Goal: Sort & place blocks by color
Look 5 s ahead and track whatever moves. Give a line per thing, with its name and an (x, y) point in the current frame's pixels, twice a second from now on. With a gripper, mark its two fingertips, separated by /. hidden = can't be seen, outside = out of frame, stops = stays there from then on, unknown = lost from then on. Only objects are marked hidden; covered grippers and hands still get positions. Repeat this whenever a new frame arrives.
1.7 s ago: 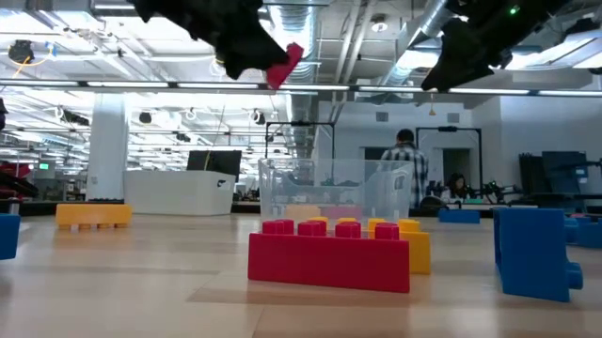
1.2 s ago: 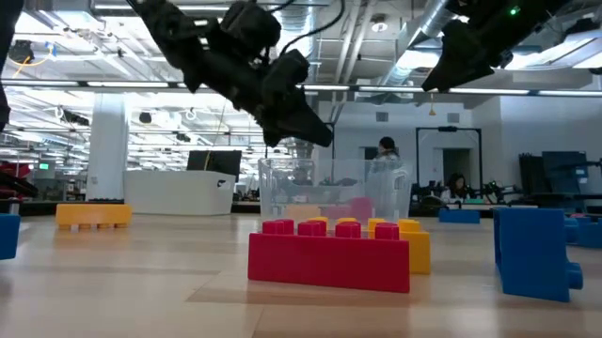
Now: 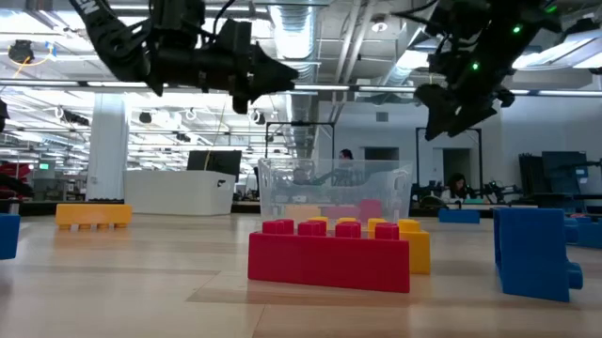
blue block: (459, 216) (459, 216) (459, 216) (459, 216) (454, 215) (440, 192) (393, 111) (384, 89) (380, 97) (365, 94) (309, 113)
robot's left gripper: (294, 82)/(297, 73) (289, 84)/(291, 74) (289, 85)/(291, 75) (289, 92)/(291, 82) (288, 95)/(290, 85) (287, 101)/(291, 91) (319, 81)/(324, 65) (372, 93)/(376, 62) (378, 95)/(380, 86) (360, 94)/(361, 86) (289, 111)/(293, 110)
robot's right gripper: (426, 138)/(450, 134) (427, 166)/(444, 165) (444, 192)/(458, 189) (459, 213)/(472, 209) (458, 228)/(470, 225) (441, 201)/(447, 203) (389, 99)/(389, 110) (382, 86)/(381, 100) (379, 88)/(377, 105) (377, 80)/(375, 103) (379, 68)/(375, 106)

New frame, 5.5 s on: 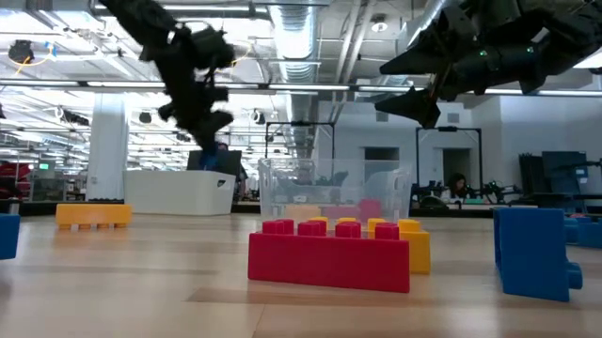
robot's left gripper: (205, 152)/(210, 154) (191, 161)/(206, 165) (239, 137)/(255, 135) (280, 83)/(290, 71) (292, 71)/(293, 56) (298, 43)/(288, 16) (294, 40)/(281, 10) (294, 41)/(280, 12) (293, 46)/(280, 17) (289, 60)/(275, 31) (286, 70)/(275, 45)
robot's right gripper: (378, 69)/(374, 106) (377, 78)/(376, 113) (377, 95)/(380, 124) (397, 100)/(403, 126) (411, 89)/(412, 116) (448, 107)/(434, 142) outside/(568, 183) outside/(558, 210) outside/(552, 228) (595, 244)/(537, 228) (582, 229)/(561, 223)

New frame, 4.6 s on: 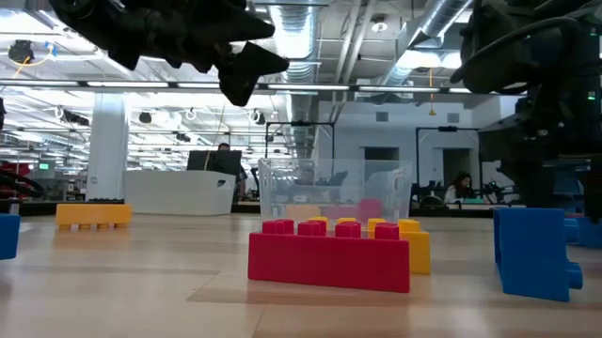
red block: hidden (543, 197) (437, 127) (353, 108) (331, 163) (315, 213) stops
robot's left gripper: (287, 63)/(273, 34) (289, 65)/(280, 40) (294, 44)/(285, 17) outside (213, 17)/outside (213, 24)/(201, 1) (211, 33)/(199, 9) (216, 40)/(208, 19) (225, 76)/(222, 60) (226, 47)/(219, 20) (181, 103)/(176, 89)
robot's right gripper: (595, 244)/(539, 228) (570, 218)/(552, 211) (408, 105)/(409, 106) (344, 121)/(349, 123) (326, 151)/(335, 151) (323, 94)/(338, 101) (326, 21)/(345, 37) (320, 26)/(341, 47) (319, 37)/(340, 56) (322, 44)/(343, 63) (325, 50)/(346, 67)

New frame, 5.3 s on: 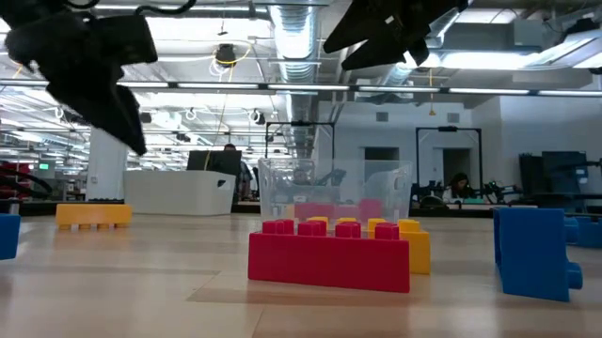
orange-yellow block: (93, 216) (94, 214) (96, 213) (166, 133) (239, 33) (245, 34) (252, 33) (258, 33) (357, 17) hidden hidden
robot's left gripper: (143, 152)/(134, 146) (93, 198)/(81, 200) (88, 223)/(76, 226) (134, 185)/(133, 185) (233, 57)/(230, 51) (244, 38)/(242, 31) (250, 62)/(248, 56) (251, 59)/(249, 51) (251, 70)/(244, 48) (262, 70)/(258, 46) (267, 56)/(262, 31)
robot's right gripper: (324, 50)/(344, 68) (324, 48)/(341, 68) (323, 48)/(341, 68) (321, 45)/(339, 66) (307, 20)/(325, 47) (255, 15)/(271, 45) (253, 9)/(264, 42) (258, 28)/(261, 39) outside/(330, 3) outside outside

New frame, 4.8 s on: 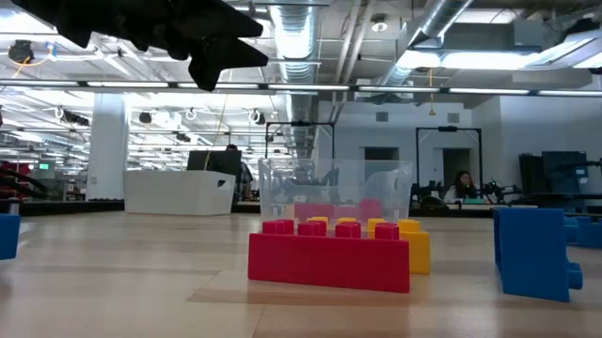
robot's left gripper: (266, 58)/(261, 32) (269, 52)/(264, 29) (270, 54)/(266, 31) (281, 67)/(280, 51) (275, 121)/(279, 112) (299, 170)/(305, 166) (296, 188)/(302, 185) (288, 172)/(294, 168) (277, 141)/(283, 134) (272, 96)/(274, 84) (269, 105)/(270, 94)
robot's right gripper: outside outside outside (468, 57)/(466, 81) (371, 67)/(380, 77) (364, 110)/(370, 117) (349, 80)/(352, 92) (354, 94)/(357, 104) (355, 108)/(364, 117) (342, 154)/(354, 158) (337, 195)/(347, 194)

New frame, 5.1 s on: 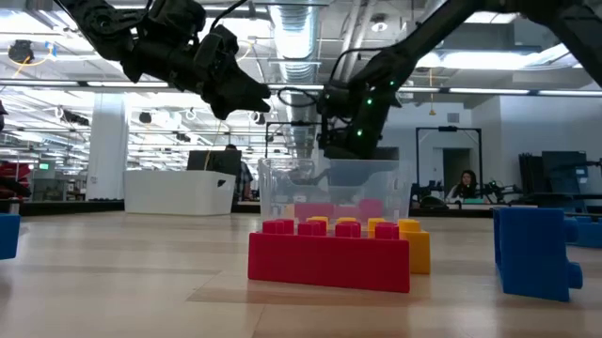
red block: (371, 210) (371, 210) (371, 210) (381, 212) stops
red block: (340, 212) (340, 212) (340, 212) (339, 211) (338, 212) (338, 212) (327, 151) (317, 90) (332, 119) (348, 149) (352, 184)
robot's left gripper: (269, 107)/(269, 95) (269, 106)/(270, 94) (269, 106)/(270, 94) (271, 102)/(271, 89) (271, 103)/(271, 90) (272, 102)/(271, 88) (268, 89)/(268, 77) (239, 49)/(236, 34) (227, 38)/(222, 20) (229, 45)/(225, 27) (229, 47)/(225, 29)
robot's right gripper: (337, 201)/(347, 200) (345, 204)/(354, 203) (339, 189)/(347, 189) (350, 220)/(359, 218) (348, 213)/(357, 211) (340, 218)/(347, 216) (334, 180)/(338, 180) (320, 95)/(321, 102) (334, 117)/(335, 127) (353, 164)/(357, 172) (355, 163)/(361, 175)

